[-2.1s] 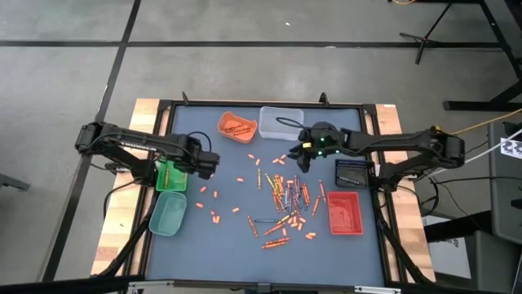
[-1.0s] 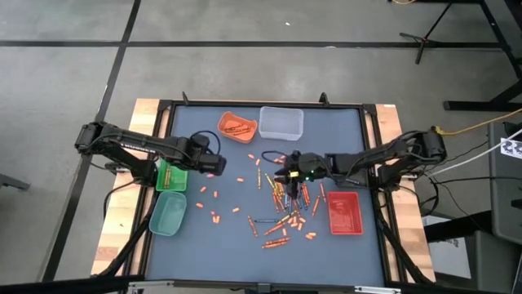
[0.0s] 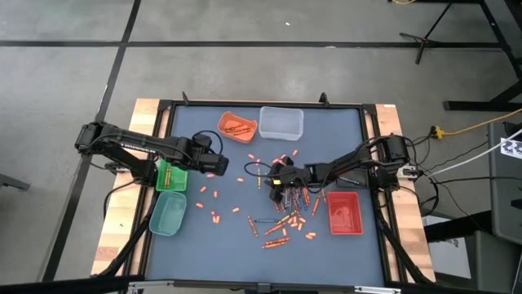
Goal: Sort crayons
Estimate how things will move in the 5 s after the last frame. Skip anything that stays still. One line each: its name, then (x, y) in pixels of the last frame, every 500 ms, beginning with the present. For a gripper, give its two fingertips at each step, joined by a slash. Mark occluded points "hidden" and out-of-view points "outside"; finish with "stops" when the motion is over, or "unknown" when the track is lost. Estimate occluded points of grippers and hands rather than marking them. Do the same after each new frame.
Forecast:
robot's left gripper: (207, 158)/(211, 159) (208, 157)/(211, 158) (209, 156)/(213, 157) (212, 153)/(215, 154) (212, 155)/(215, 157) (213, 157)/(216, 158) (217, 158)/(220, 159) (221, 158)/(224, 160) (221, 160)/(224, 162) (219, 181)/(221, 184) (227, 186)/(229, 189)
robot's right gripper: (265, 181)/(267, 176) (268, 179)/(270, 174) (269, 178)/(270, 175) (268, 176)/(269, 176) (268, 177)/(269, 175) (268, 179)/(270, 176) (269, 178)/(269, 176) (267, 177)/(268, 176) (260, 175)/(261, 174) (249, 170)/(249, 168) (258, 164)/(258, 163)

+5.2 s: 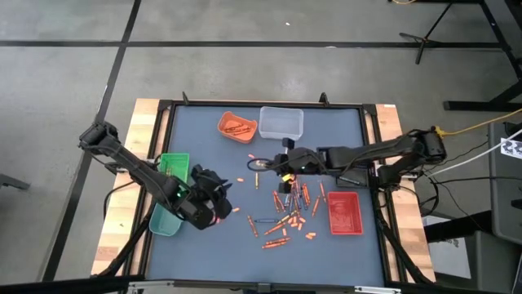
yellow crayon: hidden (276, 176) (274, 185) (273, 192) (273, 193) (273, 193) (272, 192) (269, 189) hidden hidden hidden
robot's left gripper: (230, 181)/(232, 185) (254, 187)/(256, 190) (270, 189)/(272, 193) (273, 189)/(275, 192) (276, 191)/(277, 195) (276, 192)/(276, 193) (276, 192)/(276, 193) (270, 189)/(270, 189) (232, 175)/(232, 175) (181, 168)/(181, 169) (174, 169)/(174, 169)
robot's right gripper: (267, 166)/(267, 164) (273, 176)/(273, 175) (274, 187)/(274, 186) (277, 193)/(276, 191) (278, 193)/(277, 192) (278, 193)/(278, 192) (278, 192)/(277, 191) (278, 191)/(277, 184) (283, 185)/(283, 178) stops

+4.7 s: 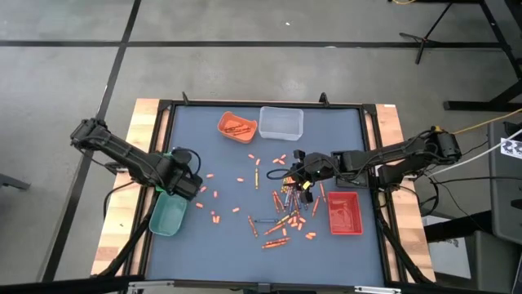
robot's left gripper: (180, 169)/(180, 169) (173, 169)/(174, 170) (177, 171)/(182, 173) (199, 170)/(203, 172) (229, 176)/(233, 179) (256, 203)/(256, 209) (254, 214)/(254, 219) (253, 217)/(252, 222) (252, 218)/(251, 224) (252, 218)/(251, 224) (261, 207)/(261, 213)

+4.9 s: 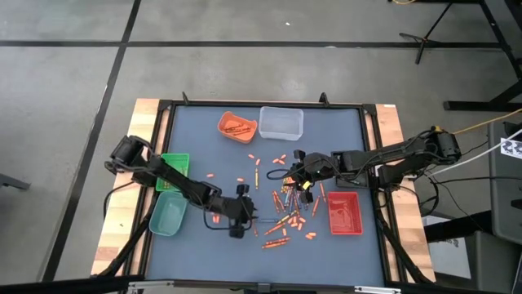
robot's left gripper: (259, 212)/(258, 217) (271, 196)/(271, 202) (280, 191)/(279, 197) (280, 197)/(278, 202) (280, 198)/(278, 203) (276, 197)/(274, 202) (274, 201)/(272, 206) (276, 201)/(273, 205) (271, 202)/(269, 206) (274, 201)/(272, 206) (280, 200)/(278, 205)

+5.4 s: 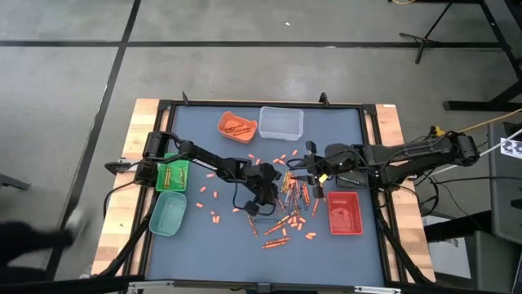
orange crayon: (275, 202) (274, 201) (273, 201) (273, 201) (274, 202) (270, 172) (260, 147) (239, 130) (238, 129) (238, 128) hidden
robot's left gripper: (278, 201)/(276, 205) (274, 197)/(271, 201) (268, 196)/(265, 200) (267, 198)/(265, 200) (267, 198)/(267, 198) (273, 178)/(273, 178) (251, 138)/(251, 138) (233, 120)/(233, 121) (233, 125)/(234, 128) (239, 125)/(241, 128) (251, 144)/(251, 148)
robot's right gripper: (290, 178)/(290, 170) (290, 178)/(290, 170) (290, 178)/(290, 170) (291, 178)/(290, 170) (295, 177)/(294, 169) (310, 164)/(311, 156) stops

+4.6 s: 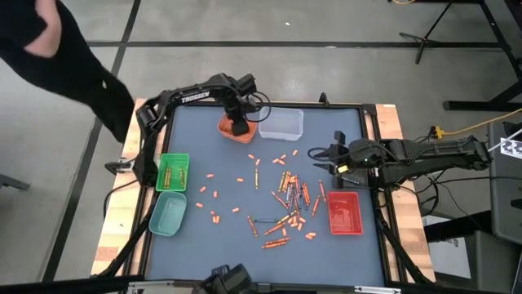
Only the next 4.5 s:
orange crayon: (307, 194) (307, 194) (307, 194) (307, 194) (308, 194) (314, 193) (321, 194) (323, 195) stops
blue crayon: (299, 187) (299, 187) (299, 187) hidden hidden (311, 195) (314, 196) (316, 196) stops
robot's left gripper: (242, 127)/(243, 131) (254, 149)/(254, 154) (264, 183)/(264, 187) stops
robot's right gripper: (314, 164)/(314, 157) (313, 165)/(314, 158) (304, 165)/(308, 160) (300, 175)/(304, 170) (297, 180)/(301, 176) (298, 182)/(302, 178) (301, 183)/(305, 178) (302, 182)/(305, 179) (303, 178)/(303, 177) (297, 173)/(298, 172)

